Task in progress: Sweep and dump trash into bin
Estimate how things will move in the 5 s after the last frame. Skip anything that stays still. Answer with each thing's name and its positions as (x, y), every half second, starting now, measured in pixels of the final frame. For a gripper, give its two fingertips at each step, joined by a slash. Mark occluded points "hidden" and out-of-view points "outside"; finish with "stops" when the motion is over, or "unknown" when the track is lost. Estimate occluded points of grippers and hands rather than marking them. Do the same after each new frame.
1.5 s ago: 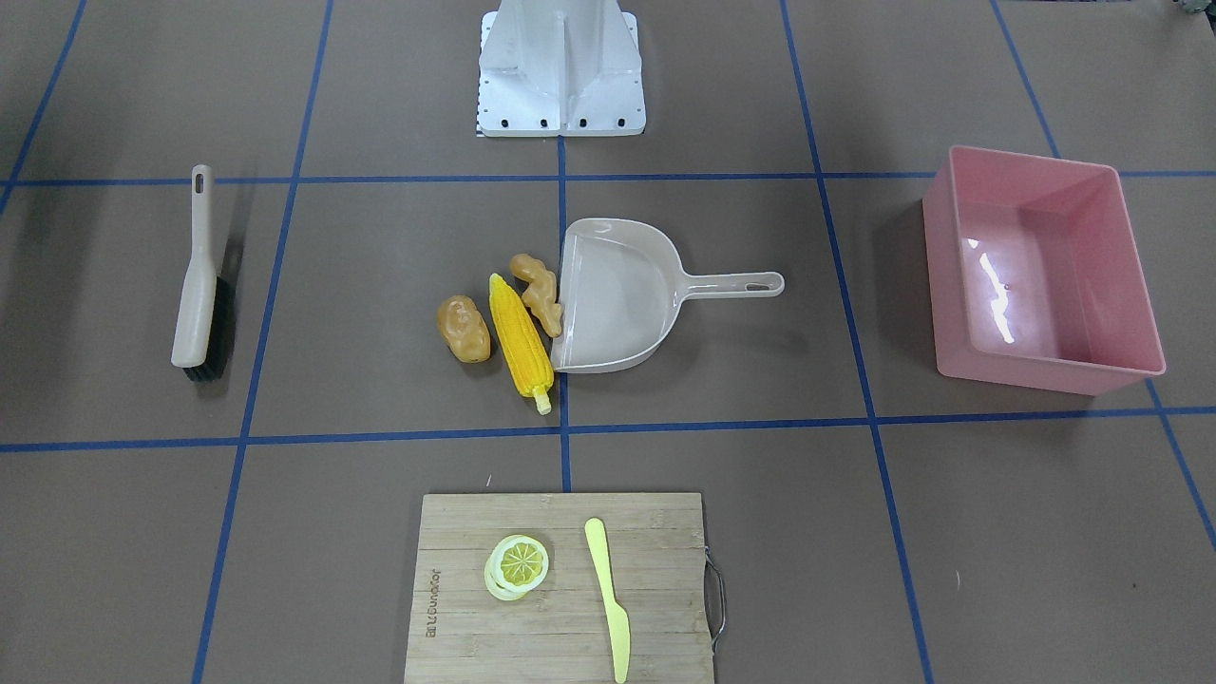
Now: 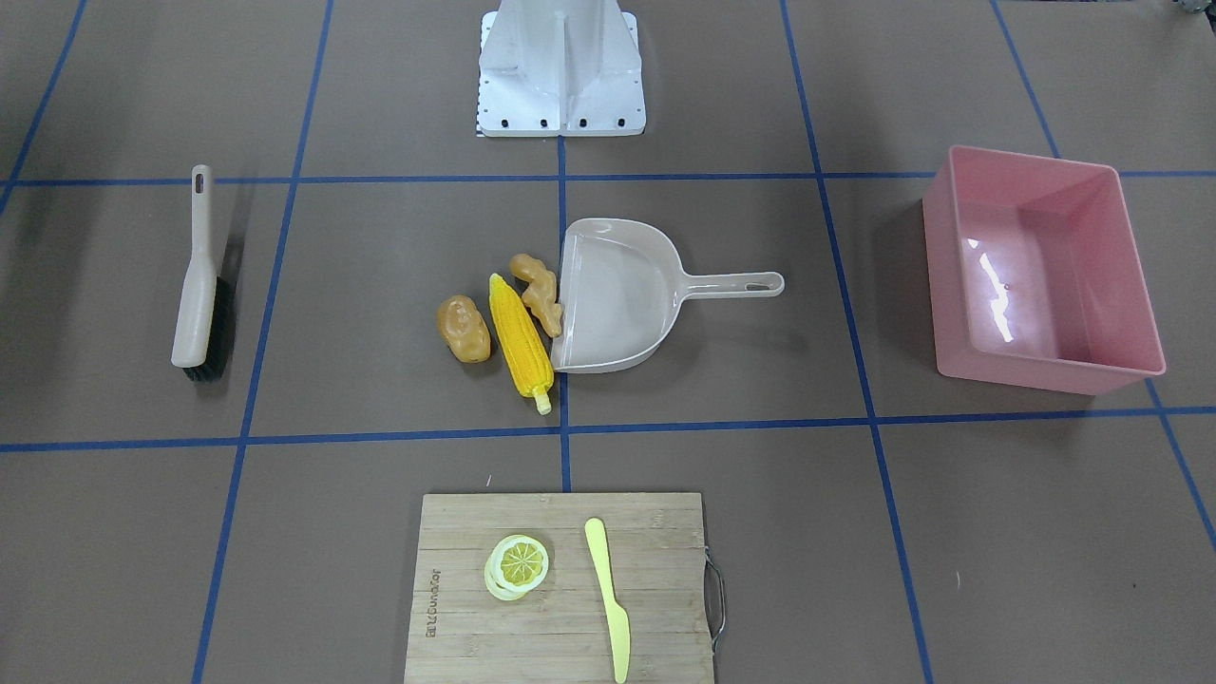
white brush with black bristles: (198, 291) (198, 291) (198, 291) (198, 291) (198, 291) (198, 291) (198, 291) (198, 291) (196, 290) (183, 289) (171, 287)
robot's left gripper: outside outside outside outside outside outside outside outside outside/(1169, 226) (1091, 282)/(1022, 240) (922, 280)/(879, 223)
robot's right gripper: outside outside outside outside (121, 225)/(43, 231) (215, 217)/(147, 226) (230, 224)/(165, 230) (240, 220)/(176, 225) (238, 216)/(199, 219) (228, 214)/(210, 215) (200, 204)/(181, 206)

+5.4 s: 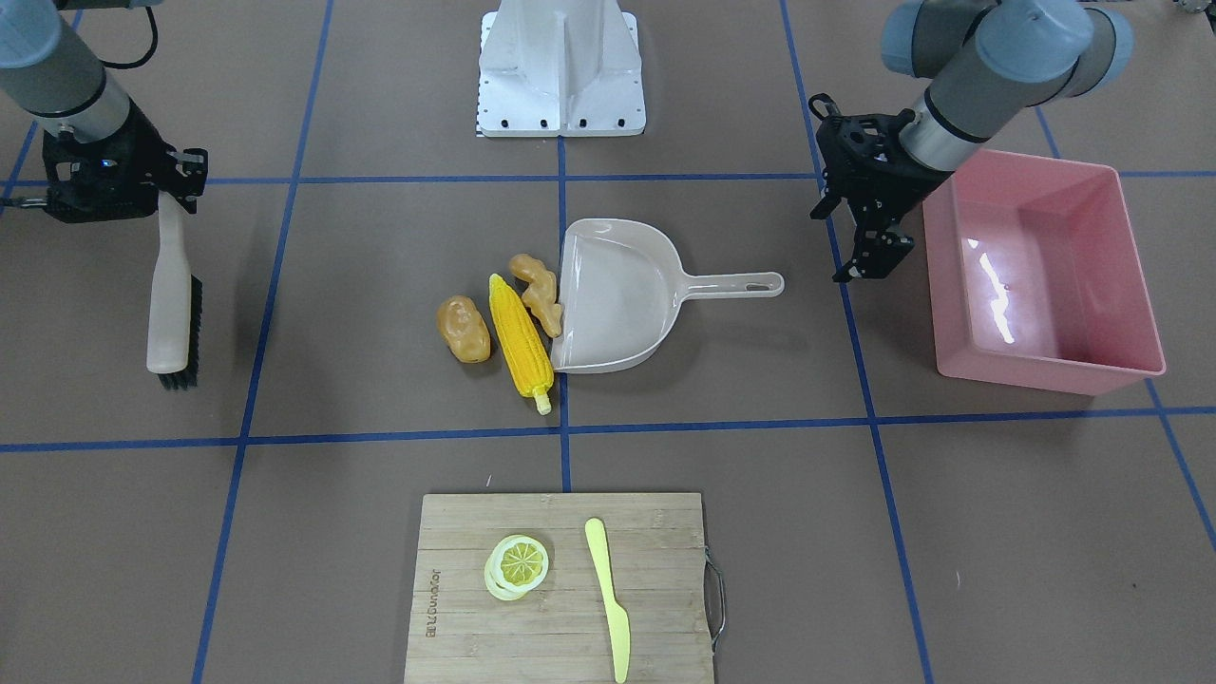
white brush with black bristles: (173, 291) (256, 288) (325, 292) (382, 301) (443, 300) (510, 292) (574, 287) (602, 274) (562, 277) (492, 287) (426, 298)
white dustpan: (633, 293) (633, 293) (633, 293) (633, 293) (633, 293) (642, 295) (667, 301) (670, 305) (672, 308) stops
yellow corn cob: (521, 342) (521, 342) (521, 342) (521, 342) (532, 340) (567, 343) (619, 358) (631, 362) stops
brown potato: (464, 329) (464, 329) (464, 329) (464, 329) (489, 315) (547, 296) (610, 295) (646, 301) (656, 305) stops
tan ginger root: (538, 293) (538, 293) (538, 293) (538, 293) (558, 278) (595, 258) (619, 259) (618, 260) (615, 266) (613, 274) (610, 281)
robot's left gripper: (834, 282)/(812, 223) (782, 303)/(766, 244) (772, 312)/(757, 252) (773, 317)/(758, 258) (773, 319)/(758, 260) (776, 322)/(761, 264) (773, 326)/(757, 268) (774, 325)/(759, 271) (781, 317)/(768, 272) (776, 307)/(770, 285) (777, 306)/(770, 285)
robot's right gripper: (195, 207)/(174, 208) (257, 206)/(235, 208) (322, 205)/(301, 206) (381, 227)/(362, 228) (448, 219)/(430, 219) (510, 214)/(493, 215) (574, 209)/(557, 212) (603, 189)/(585, 193) (610, 156)/(591, 159) (529, 156)/(508, 158) (423, 203)/(402, 206)

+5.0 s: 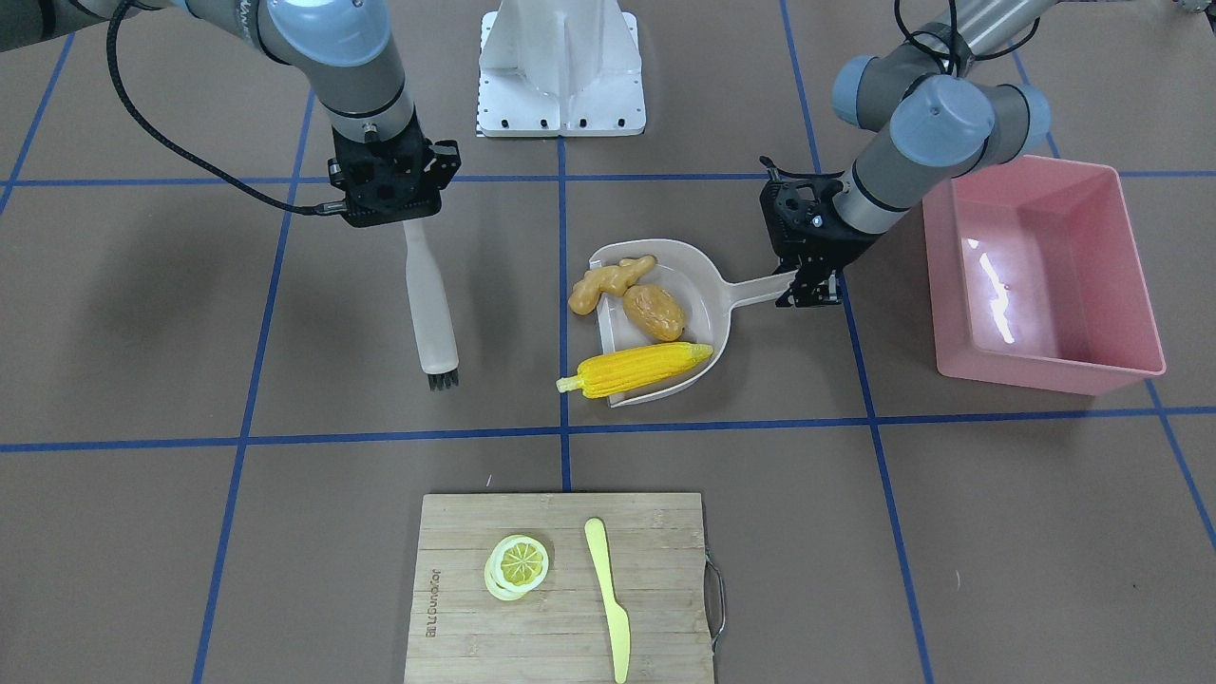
white brush with black bristles: (428, 296) (413, 318) (465, 337) (471, 368) (352, 384) (249, 385) (158, 378) (66, 371) (58, 342) (80, 313) (83, 312)
white dustpan: (675, 315) (677, 313) (671, 306) (668, 305) (658, 289) (739, 265) (877, 235) (1015, 205) (1079, 185) (1109, 170) (1129, 159)
yellow corn cob: (636, 369) (639, 366) (631, 359) (628, 356) (616, 346) (716, 326) (884, 300) (1053, 274) (1120, 249) (1144, 227) (1171, 215)
brown potato: (652, 312) (656, 309) (648, 302) (645, 299) (635, 286) (721, 259) (867, 224) (1012, 189) (1075, 166) (1101, 150) (1130, 144)
tan ginger root: (610, 281) (611, 279) (605, 274) (601, 270) (587, 255) (666, 236) (802, 215) (939, 194) (1002, 182) (1032, 174) (1057, 171)
robot's left gripper: (777, 306)/(770, 285) (780, 304)/(773, 283) (773, 297)/(767, 276) (771, 296)/(765, 275) (766, 291)/(760, 269) (769, 271)/(761, 249) (907, 232)/(893, 209) (1091, 164)/(1070, 144) (1156, 109)/(1133, 93) (1159, 97)/(1138, 83) (1209, 72)/(1185, 58)
robot's right gripper: (427, 201)/(406, 204) (400, 223)/(379, 227) (446, 250)/(427, 254) (462, 277)/(443, 281) (373, 287)/(352, 290) (230, 292)/(205, 294) (98, 279)/(73, 281) (85, 273)/(62, 274) (87, 252)/(66, 254) (106, 225)/(87, 227) (103, 222)/(84, 225)

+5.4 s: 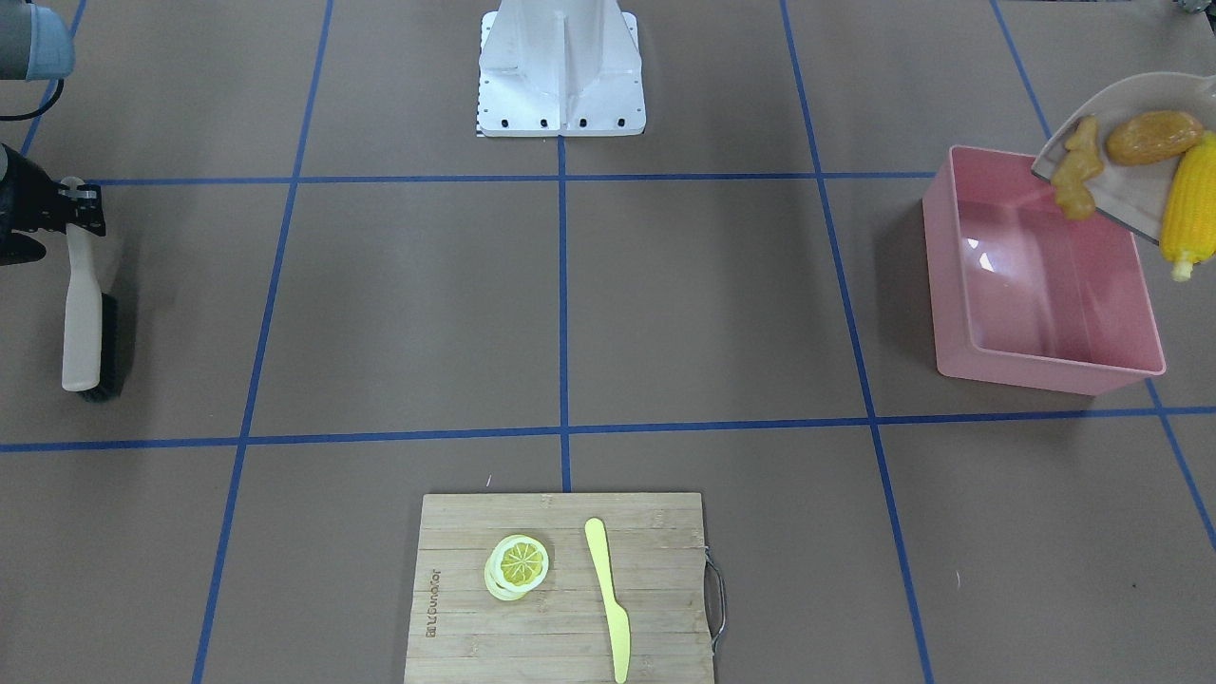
white dustpan: (1146, 150) (1141, 149) (1125, 148) (1072, 149) (1020, 150) (946, 166) (828, 213) (710, 261) (671, 278) (667, 281) (662, 284)
yellow corn cob: (1193, 205) (1115, 244) (1056, 274) stops
brown potato: (1153, 139) (1047, 182) (967, 215) hidden hidden hidden hidden (979, 215) stops
tan ginger root: (1077, 169) (1019, 250) (975, 312) stops
robot's left gripper: outside outside outside outside (1198, 91)/(1178, 71) (1056, 158)/(1046, 136) (905, 236)/(898, 214) (803, 280)/(798, 259) (771, 283)/(766, 262) (766, 284)/(762, 263) (764, 288)/(758, 253)
robot's right gripper: (106, 228)/(86, 231) (117, 228)/(87, 232) (135, 226)/(77, 234) (95, 273)/(18, 284) outside outside outside outside stops

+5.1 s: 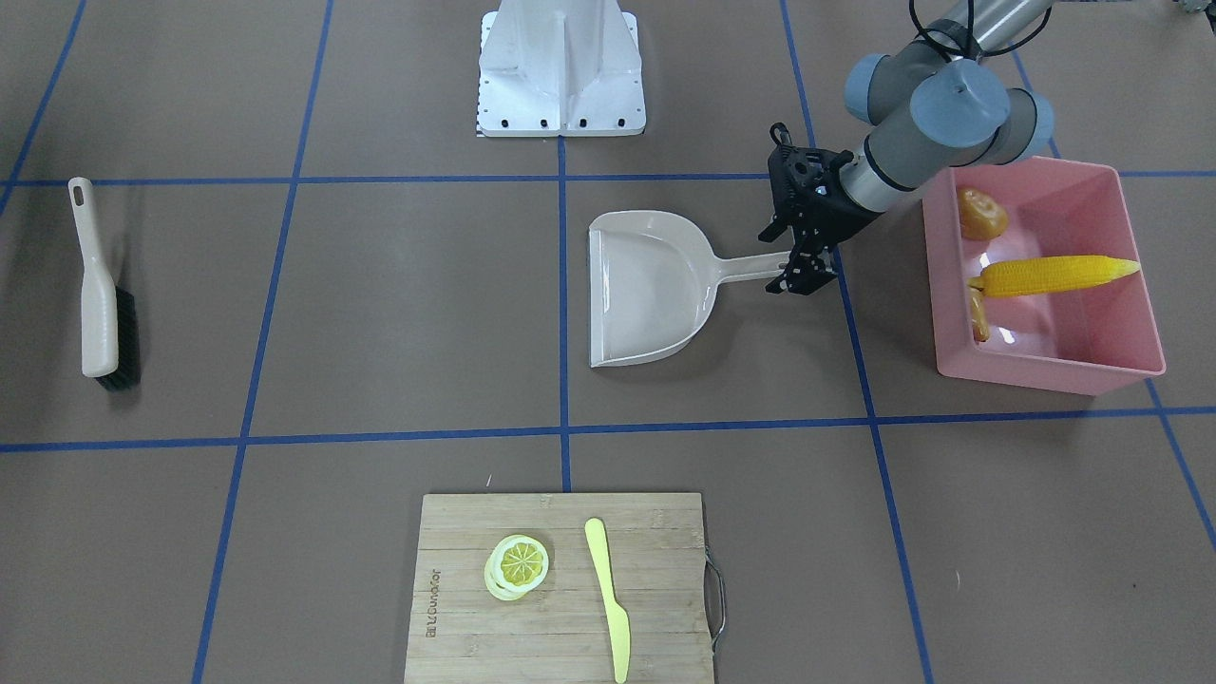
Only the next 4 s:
robot's left gripper: (765, 291)/(757, 246) (810, 298)/(793, 240) (974, 310)/(926, 253) (1214, 259)/(1140, 227) outside outside outside outside outside

